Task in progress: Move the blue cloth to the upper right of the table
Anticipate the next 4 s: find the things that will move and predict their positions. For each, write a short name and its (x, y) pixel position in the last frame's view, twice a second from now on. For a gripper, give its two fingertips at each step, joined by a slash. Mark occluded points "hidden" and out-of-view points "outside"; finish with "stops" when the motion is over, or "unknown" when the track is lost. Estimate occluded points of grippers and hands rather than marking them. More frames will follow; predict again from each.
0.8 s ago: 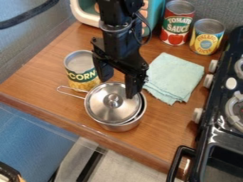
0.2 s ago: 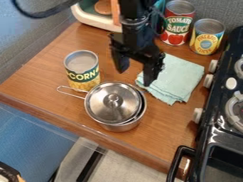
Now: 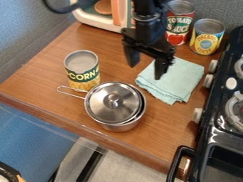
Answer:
light blue cloth: (171, 78) (171, 78) (171, 78) (157, 74) (134, 65) (111, 57) (93, 52) (79, 50) (76, 52)
black robot gripper: (133, 67)/(157, 79) (149, 71)/(172, 83) (159, 74)/(181, 86) (145, 70)/(166, 81) (122, 61)/(142, 71) (100, 53)/(117, 62) (83, 50)/(101, 56) (70, 48)/(88, 53) (66, 49)/(85, 54)

